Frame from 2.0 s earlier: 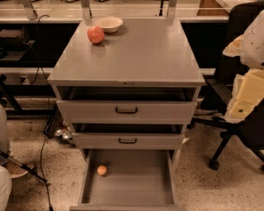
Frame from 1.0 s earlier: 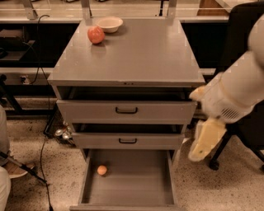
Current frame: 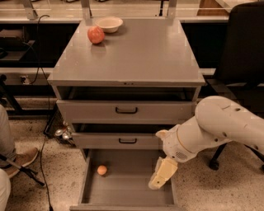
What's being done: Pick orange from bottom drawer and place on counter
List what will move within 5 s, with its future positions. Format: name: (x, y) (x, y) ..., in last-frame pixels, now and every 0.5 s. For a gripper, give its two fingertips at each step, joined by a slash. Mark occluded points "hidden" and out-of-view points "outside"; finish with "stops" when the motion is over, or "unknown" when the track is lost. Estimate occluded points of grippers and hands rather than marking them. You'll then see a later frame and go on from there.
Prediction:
robot gripper: (157, 134)/(151, 187) (155, 136)/(150, 187) (143, 147)/(136, 193) (131, 159)/(122, 199) (127, 166)/(116, 204) (127, 165)/(116, 204) (130, 166)/(118, 203) (134, 167)/(122, 201) (134, 167)/(123, 197) (133, 166)/(122, 196) (128, 164)/(119, 194)

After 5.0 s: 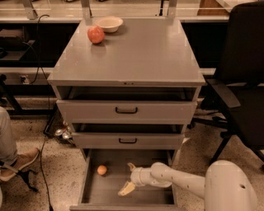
orange: (102, 170) (102, 170) (102, 170) (102, 170) (102, 170) (102, 170) (102, 170) (102, 173) (106, 173) (114, 174) (123, 176)
robot gripper: (128, 164)/(119, 194) (123, 162)/(116, 193) (116, 161)/(111, 191) (110, 159)/(105, 189) (102, 157)/(98, 185) (101, 158)/(97, 183) (99, 163)/(96, 179) (98, 167)/(97, 177) (103, 167)/(101, 177) (110, 168)/(108, 179) (119, 170)/(117, 181)

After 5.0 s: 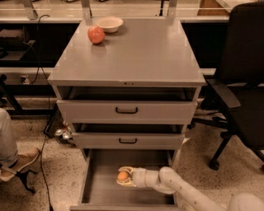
orange: (123, 176) (128, 177) (131, 173) (138, 166) (142, 161) (146, 155) (154, 148) (164, 132) (168, 125) (169, 113) (175, 93)
robot gripper: (119, 170)/(117, 181) (124, 170)/(122, 181) (127, 166)/(125, 177) (134, 159)/(132, 171) (138, 153)/(136, 166) (142, 147)/(140, 161) (149, 140)/(147, 154) (158, 123)/(156, 138) (161, 116)/(160, 131) (163, 103)/(161, 119) (168, 83)/(166, 98)

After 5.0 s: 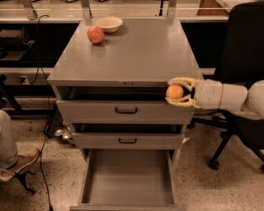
orange: (175, 93) (175, 78) (174, 61) (174, 56) (172, 55) (169, 56) (166, 57) (163, 60) stops
robot gripper: (168, 83)/(166, 98) (168, 68)/(166, 82) (169, 52)/(166, 66) (169, 46)/(165, 60) (166, 46)/(163, 58) (163, 48)/(160, 59) (160, 50)/(158, 60) (157, 54)/(155, 63) (155, 55)/(153, 64) (156, 54)/(153, 64) (157, 51)/(153, 67)

